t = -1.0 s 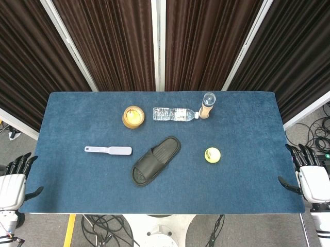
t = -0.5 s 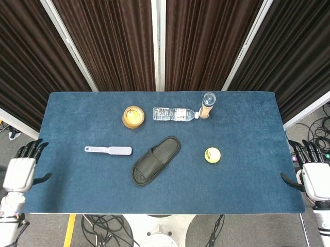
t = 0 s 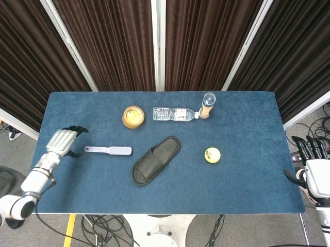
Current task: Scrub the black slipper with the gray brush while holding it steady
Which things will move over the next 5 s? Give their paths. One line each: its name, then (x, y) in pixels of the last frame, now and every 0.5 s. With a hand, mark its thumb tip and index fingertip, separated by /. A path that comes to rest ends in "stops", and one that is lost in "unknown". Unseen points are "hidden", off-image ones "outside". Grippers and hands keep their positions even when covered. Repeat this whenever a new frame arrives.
gray brush: (109, 150) (109, 150) (109, 150) (109, 150) (109, 151) (107, 132) (108, 155) (117, 167) (125, 163) (129, 162) (129, 164)
left robot hand: (81, 155)/(88, 132) (95, 159)/(100, 144) (98, 161)/(100, 147) (101, 165)/(103, 150) (102, 162)/(103, 155) (100, 147)/(103, 140) (102, 164)/(105, 159) (107, 172)/(111, 167) (114, 168)/(118, 162) (119, 166)/(123, 161) (121, 169)/(125, 164)
right robot hand: (284, 169)/(292, 136) (285, 172)/(293, 139) (286, 173)/(295, 140) (288, 173)/(298, 140) (288, 173)/(298, 140) (272, 172)/(275, 139) (219, 166)/(205, 138) (185, 161)/(164, 140) (176, 158)/(156, 141) stops

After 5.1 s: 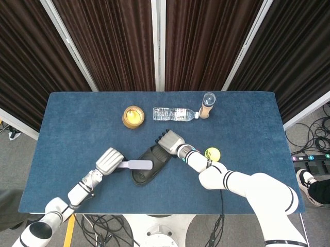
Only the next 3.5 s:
gray brush: (129, 165) (127, 168) (129, 160) (131, 174) (129, 162) (129, 169) (120, 162) (111, 151)
left robot hand: (121, 170)/(125, 164) (118, 172)/(122, 166) (121, 165)/(125, 159) (122, 178)/(127, 173) (120, 167)/(124, 161) (120, 175)/(125, 169) (111, 169)/(115, 163) (102, 159)/(104, 152)
right robot hand: (174, 157)/(156, 142) (174, 157)/(156, 142) (174, 157)/(155, 142) (175, 158)/(157, 142) (177, 157)/(158, 141) (177, 157)/(158, 140) (182, 157)/(160, 135) (196, 148)/(177, 120)

